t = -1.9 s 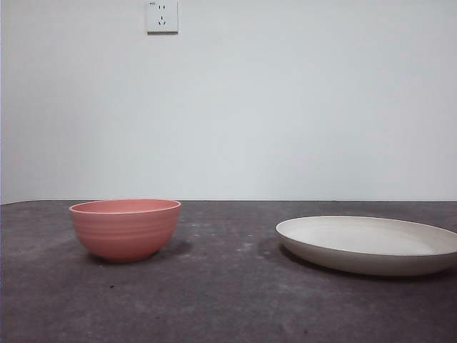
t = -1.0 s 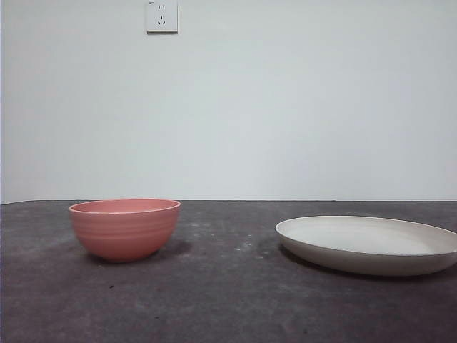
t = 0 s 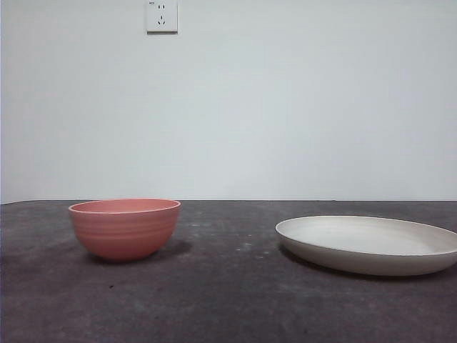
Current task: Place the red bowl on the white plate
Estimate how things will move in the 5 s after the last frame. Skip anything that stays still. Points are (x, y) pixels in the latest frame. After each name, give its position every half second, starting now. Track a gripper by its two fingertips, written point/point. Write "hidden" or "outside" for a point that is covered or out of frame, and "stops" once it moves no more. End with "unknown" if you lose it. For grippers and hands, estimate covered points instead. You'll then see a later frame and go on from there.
red bowl: (125, 230) (125, 230) (125, 230) (125, 230) (125, 230) (125, 230) (127, 224) (217, 150) (310, 172) (346, 212) (354, 224)
left gripper: outside outside (1, 86)/(27, 57) (21, 151)/(78, 130) (56, 220)/(111, 212) (71, 220)/(93, 214) (79, 212)/(91, 212) (170, 147)/(178, 144) (260, 170)/(266, 166) (295, 211)/(302, 206) (291, 222)/(314, 211)

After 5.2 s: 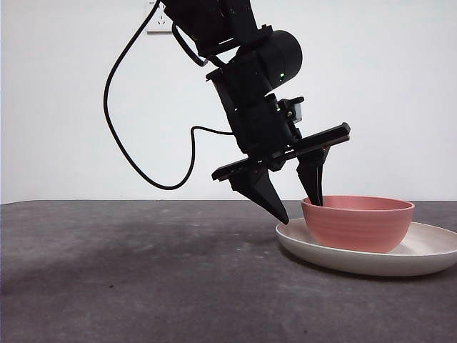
red bowl: (357, 226) (357, 226) (357, 226) (357, 226) (357, 226) (357, 226) (356, 225) (344, 217) (308, 192) (243, 175) (215, 212)
white plate: (370, 246) (370, 246) (370, 246) (370, 246) (370, 246) (370, 246) (369, 246) (357, 238) (317, 214) (251, 195) (224, 232)
left gripper: (286, 223)/(319, 208) (282, 126)/(315, 112) (218, 62)/(250, 44) (168, 65)/(200, 43) (127, 85)/(161, 58) (121, 89)/(155, 61) (121, 89)/(155, 61) (121, 89)/(155, 61) (121, 89)/(155, 61) (121, 89)/(155, 61) (114, 94)/(149, 67)
right gripper: outside outside outside outside outside (439, 193)/(456, 210) (435, 232)/(456, 248) (426, 234)/(443, 245) (386, 216)/(393, 223) (322, 195)/(328, 199) (295, 226)/(301, 230)

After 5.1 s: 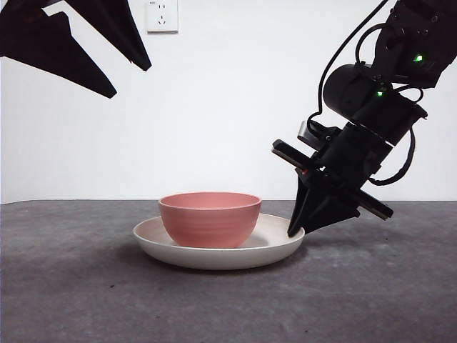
left gripper: (113, 95)/(148, 68) (113, 95)/(148, 68) (110, 97)/(145, 70) (106, 101)/(141, 74) (112, 96)/(128, 84) (110, 88)/(117, 83) (102, 79)/(109, 74) outside outside outside outside
right gripper: (291, 234)/(296, 238) (283, 225)/(312, 240) (326, 94)/(361, 114) (375, 35)/(407, 70) (395, 42)/(411, 58) (400, 49)/(407, 54) stops

